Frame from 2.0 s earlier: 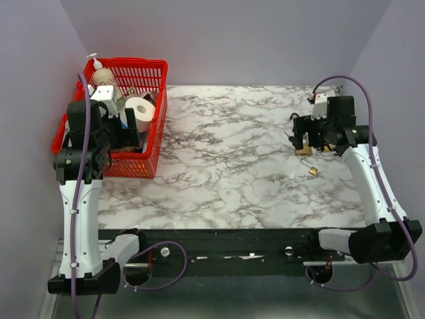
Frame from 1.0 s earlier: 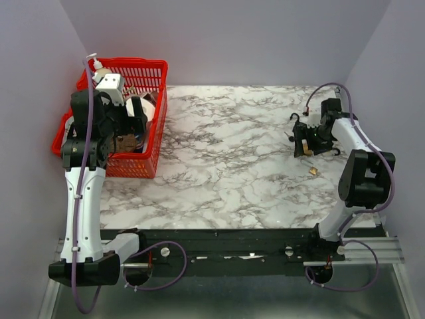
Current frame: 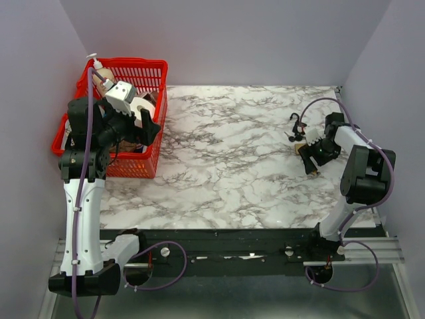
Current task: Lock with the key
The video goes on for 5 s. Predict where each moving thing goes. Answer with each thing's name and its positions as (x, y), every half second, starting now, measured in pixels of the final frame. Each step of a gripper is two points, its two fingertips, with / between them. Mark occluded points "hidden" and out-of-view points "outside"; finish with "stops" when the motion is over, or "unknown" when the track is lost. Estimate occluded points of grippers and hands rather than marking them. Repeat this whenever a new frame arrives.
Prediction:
small brass padlock: (310, 168) hidden hidden hidden hidden (241, 192) (237, 190) (238, 187) (243, 179) (246, 177) (248, 172)
small padlock's silver key: (317, 175) hidden hidden hidden hidden (253, 200) (250, 198) hidden (256, 181) (259, 180) hidden
robot's left gripper: (137, 117)/(160, 125) (139, 118)/(161, 127) (142, 119)/(164, 128) (186, 134)/(196, 156) (228, 166)/(228, 189) (234, 174)/(233, 190) (233, 181)/(233, 188) (231, 190)/(231, 190) (234, 178)/(234, 178) (237, 177)/(237, 177) (239, 173)/(239, 173)
robot's right gripper: (307, 173)/(319, 165) (310, 173)/(317, 167) (310, 173)/(314, 170) (275, 170)/(278, 165) (252, 191)/(252, 187) (246, 198)/(246, 193) (244, 197)/(243, 193) (246, 195)/(247, 179) (260, 185)/(263, 162) (255, 183)/(255, 166) (251, 180)/(251, 172)

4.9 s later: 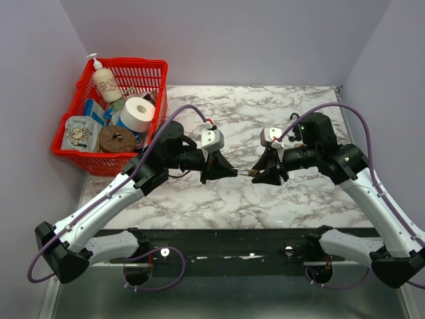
small brass padlock: (248, 172) (248, 172) (248, 173) (246, 169) (251, 144) (249, 133) (244, 130) (244, 128) (244, 128) (241, 130) (233, 131)
robot's left gripper: (238, 174)/(238, 174) (239, 172)/(239, 172) (242, 175)/(242, 175) (244, 173)/(244, 173) (219, 135)/(229, 143) (235, 131)/(245, 125) (242, 130)/(248, 126) (244, 133)/(249, 129) (244, 132)/(250, 128) (242, 131)/(245, 128) (232, 131)/(236, 128)
robot's right gripper: (252, 181)/(251, 171) (250, 178)/(250, 175) (250, 181)/(250, 178) (250, 180)/(250, 177) (252, 152)/(253, 149) (245, 139)/(247, 137) (242, 137)/(244, 135) (241, 137)/(243, 135) (241, 136)/(243, 134) (236, 140)/(243, 134) (243, 146)/(250, 138)

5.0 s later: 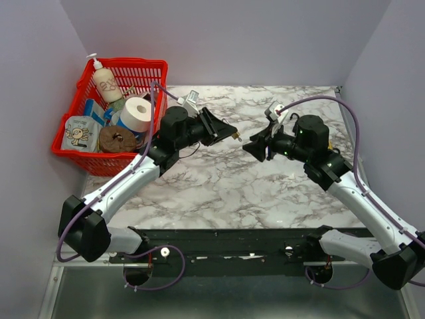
small brass padlock: (232, 132) (234, 134) (232, 136) (220, 138) (207, 141) (196, 144) (192, 147) stops
small padlock's silver key: (240, 140) (241, 142) (239, 143) (240, 144) (241, 144) (243, 146) (243, 148) (240, 144) (232, 137) (216, 142) (205, 148)
robot's left gripper: (232, 131)/(236, 128) (235, 134)/(238, 132) (231, 136)/(235, 133) (219, 117)/(223, 115) (204, 140)/(209, 141) (193, 144)/(198, 145) (190, 147)/(195, 148) (186, 142)/(203, 143) (170, 100)/(192, 103) (148, 106)/(169, 104) (135, 106)/(154, 99)
robot's right gripper: (243, 146)/(250, 137) (238, 142)/(242, 137) (238, 142)/(238, 142) (238, 151)/(238, 151) (242, 148)/(242, 148) (243, 148)/(243, 148) (245, 150)/(245, 150) (244, 145)/(244, 145) (232, 139)/(232, 139) (211, 146)/(211, 146) (205, 149)/(205, 149)

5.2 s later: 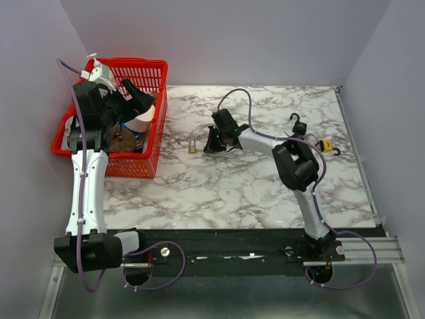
large brass padlock: hidden hidden hidden (303, 147) (303, 147) (303, 147) (303, 147) (301, 150) (297, 155) (273, 163) (245, 182)
large padlock's key: hidden hidden hidden (305, 158) (305, 158) (305, 158) (305, 158) (303, 160) (299, 165) (281, 173) (260, 193)
robot's left gripper: (135, 106)/(153, 98) (136, 108)/(153, 99) (135, 103)/(151, 93) (139, 103)/(155, 94) (141, 104)/(158, 95) (141, 104)/(158, 95) (142, 104)/(158, 94) (142, 104)/(158, 94) (144, 106)/(160, 97) (169, 118)/(184, 126) (210, 162)/(210, 186)
robot's right gripper: (204, 151)/(204, 151) (199, 150)/(203, 151) (208, 141)/(220, 142) (272, 135)/(291, 136) (298, 152)/(318, 152) (297, 153)/(317, 153) (296, 148)/(315, 148) (295, 151)/(312, 152) (291, 159)/(305, 158) (269, 171)/(277, 165) (248, 195)/(248, 186)

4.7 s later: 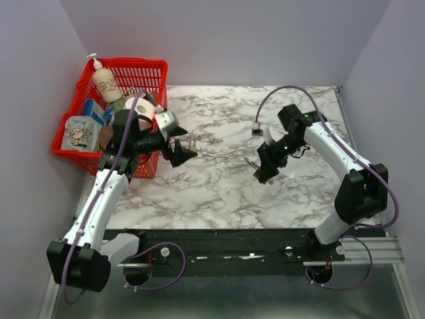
large brass padlock: (258, 171) (237, 190) (232, 194) (229, 192) (229, 182) (233, 170) (236, 166) (237, 166) (238, 167) stops
large padlock's key: (270, 181) (253, 201) hidden (245, 195) (245, 186) (249, 172) (252, 168) hidden hidden hidden hidden
robot's left gripper: (188, 132)/(197, 152) (217, 168)/(214, 191) (224, 183)/(221, 193) (222, 190)/(222, 190) (219, 187)/(219, 187) (222, 169)/(222, 169) (225, 167)/(225, 167) (225, 168)/(225, 168) (226, 168)/(226, 168) (230, 170)/(230, 170) (235, 172)/(235, 172)
robot's right gripper: (260, 181)/(265, 173) (244, 200)/(243, 191) (240, 205)/(238, 195) (240, 207)/(238, 195) (249, 190)/(251, 172) (251, 182)/(253, 158) (245, 186)/(244, 163) (241, 176)/(241, 171) (240, 176)/(240, 172) (241, 179)/(240, 174) (242, 180)/(242, 176)

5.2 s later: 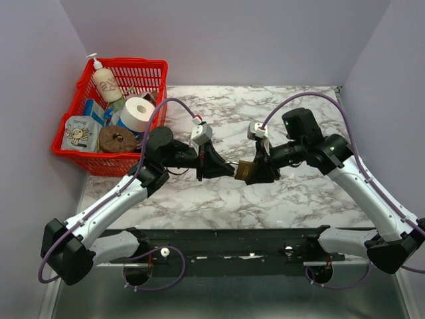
large brass padlock: (240, 169) (238, 173) (246, 143) (257, 126) (261, 122) (259, 123) (257, 127) (254, 128) (248, 129) (246, 131) (246, 132)
robot's left gripper: (237, 172)/(237, 172) (233, 173)/(233, 173) (214, 119)/(226, 133) (227, 111)/(243, 107) (249, 123)/(261, 116) (257, 128)/(270, 119) (259, 132)/(270, 123) (257, 133)/(268, 124) (246, 130)/(257, 121) (247, 135)/(257, 126) (246, 135)/(256, 126)
robot's right gripper: (243, 181)/(243, 177) (241, 186)/(242, 182) (245, 156)/(247, 154) (257, 137)/(260, 135) (256, 134)/(259, 132) (254, 135)/(257, 133) (254, 136)/(257, 134) (252, 139)/(258, 136) (255, 147)/(266, 139) (254, 142)/(259, 137) (250, 144)/(252, 142)

